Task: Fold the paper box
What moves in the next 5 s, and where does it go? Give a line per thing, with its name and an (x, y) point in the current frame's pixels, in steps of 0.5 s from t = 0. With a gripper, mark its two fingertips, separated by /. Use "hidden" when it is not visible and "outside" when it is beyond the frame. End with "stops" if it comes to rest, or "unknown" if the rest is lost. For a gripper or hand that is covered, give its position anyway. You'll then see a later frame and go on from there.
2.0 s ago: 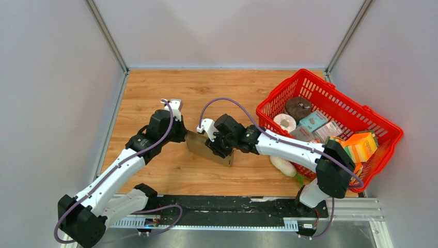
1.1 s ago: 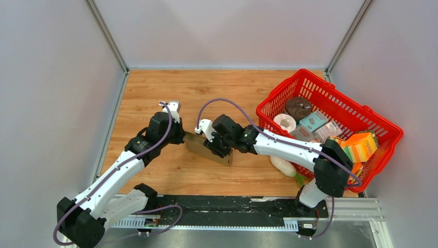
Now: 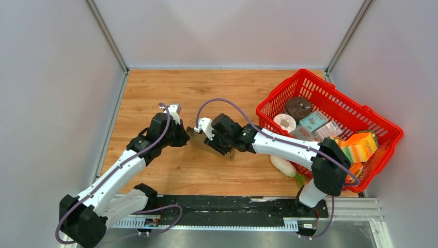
robot's left gripper: (189, 137)/(189, 137) (181, 128)/(187, 128) (186, 127)/(191, 128) (184, 128)/(190, 129) (184, 129)/(188, 130) (185, 133)/(189, 134) (180, 141)/(184, 142) (182, 142)/(185, 143) (184, 141)/(184, 141) (180, 139)/(180, 139) (184, 139)/(184, 139)
robot's right gripper: (216, 148)/(219, 142) (214, 147)/(223, 134) (229, 142)/(245, 139) (229, 148)/(238, 148) (233, 147)/(233, 147) (235, 144)/(235, 144) (233, 144)/(234, 144) stops

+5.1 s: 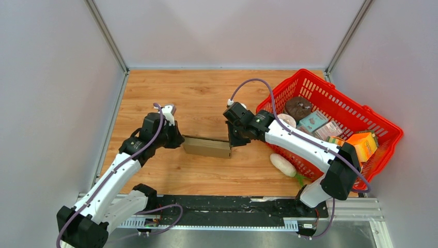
robot's right gripper: (231, 145)/(231, 145) (229, 145)/(229, 145) (224, 148)/(234, 145) (208, 154)/(216, 139) (205, 146)/(211, 130) (200, 143)/(213, 123) (201, 146)/(206, 127) (199, 144)/(202, 131) (199, 140)/(201, 132) (200, 139)/(201, 134) (199, 139)/(200, 136)

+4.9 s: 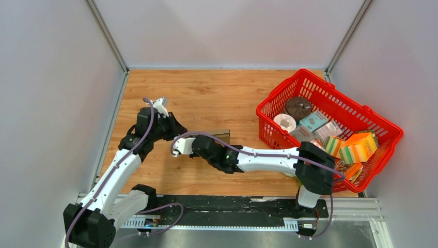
brown paper box: (206, 140) (206, 140) (206, 140) (206, 140) (204, 141) (204, 145) (206, 156) (207, 156) (204, 153) (176, 126) (168, 118)
robot's left gripper: (185, 130)/(186, 130) (185, 135)/(185, 135) (185, 135)/(185, 135) (185, 135)/(186, 135) (182, 132)/(182, 132) (181, 147)/(181, 146) (176, 142)/(183, 142) (179, 156)/(187, 150) (183, 155)/(188, 150) (152, 134)/(158, 124) (143, 120)/(151, 115)
robot's right gripper: (199, 139)/(200, 136) (200, 141)/(202, 135) (222, 118)/(224, 118) (222, 131)/(222, 131) (222, 130)/(222, 130) (221, 140)/(221, 140) (227, 161)/(238, 153) (220, 159)/(234, 151) (213, 154)/(225, 149) (175, 110)/(190, 107) (185, 102)/(201, 95)

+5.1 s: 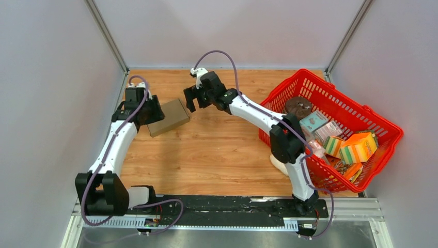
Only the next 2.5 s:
brown paper box: (167, 117) (167, 118) (166, 118) hidden hidden (150, 95)
robot's left gripper: (155, 118)/(163, 116) (167, 124)/(176, 129) (164, 122)/(171, 128) (157, 107)/(162, 111) (150, 98)/(155, 102) (153, 91)/(162, 93)
robot's right gripper: (188, 105)/(204, 97) (213, 91)/(230, 81) (224, 94)/(242, 84) stops

